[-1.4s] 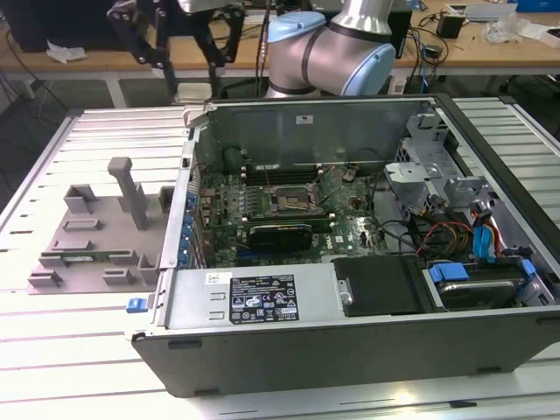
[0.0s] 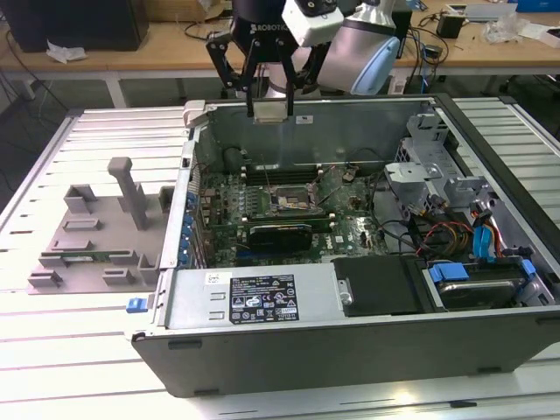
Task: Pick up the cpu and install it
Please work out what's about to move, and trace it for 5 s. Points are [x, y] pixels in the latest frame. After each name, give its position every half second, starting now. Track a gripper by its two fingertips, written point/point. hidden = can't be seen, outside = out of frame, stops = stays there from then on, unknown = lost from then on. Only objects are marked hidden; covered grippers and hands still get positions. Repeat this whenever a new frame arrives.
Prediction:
square silver CPU: [270, 113] [274, 120] [277, 126] [280, 133] [283, 140] [287, 146] [289, 152] [290, 157] [290, 158] [290, 160] [290, 163]
gripper: [286, 119]/[252, 121] [290, 126]/[257, 128] [294, 129]/[262, 133] [296, 134]/[264, 138] [297, 142]/[265, 146] [298, 149]/[268, 154] [303, 156]/[274, 160] [303, 160]/[274, 165] [301, 160]/[273, 164] [302, 164]/[274, 167] [302, 165]/[274, 168]

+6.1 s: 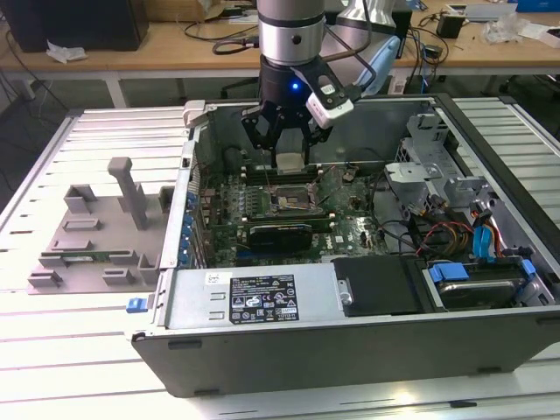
gripper: [302, 166]/[274, 169] [302, 167]/[274, 169] [303, 168]/[275, 168] [303, 170]/[276, 167] [303, 172]/[276, 166] [303, 173]/[277, 166] [304, 174]/[279, 166] [304, 175]/[279, 166] [303, 178]/[280, 167] [302, 180]/[281, 168] [301, 182]/[282, 169]

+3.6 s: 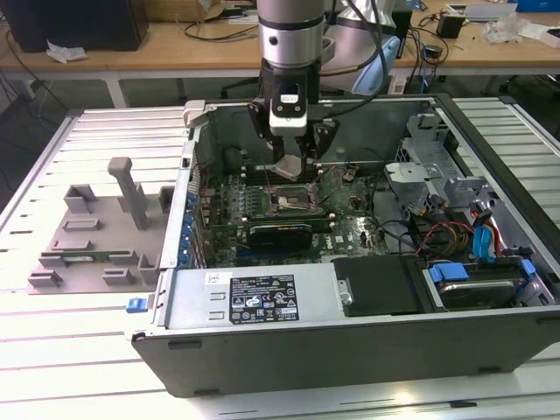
square silver CPU: [288, 167] [288, 168] [288, 169] [288, 169] [288, 170] [288, 171] [288, 172] [288, 174] [289, 181] [290, 185] [291, 187]
gripper: [303, 176]/[279, 166] [303, 178]/[280, 167] [302, 181]/[281, 168] [301, 182]/[282, 169] [301, 183]/[283, 169] [300, 184]/[283, 169] [299, 186]/[285, 170] [297, 190]/[286, 173] [294, 196]/[288, 178] [296, 201]/[290, 182] [295, 202]/[290, 185]

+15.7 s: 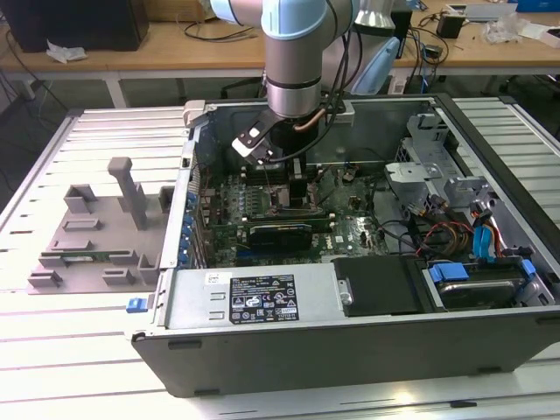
gripper: [294, 209]/[291, 192] [294, 209]/[292, 192] [294, 209]/[292, 192] [295, 210]/[291, 191] [295, 209]/[291, 190] [294, 205]/[292, 196] [293, 201]/[293, 201] [293, 198]/[293, 198] [294, 184]/[294, 184] stops

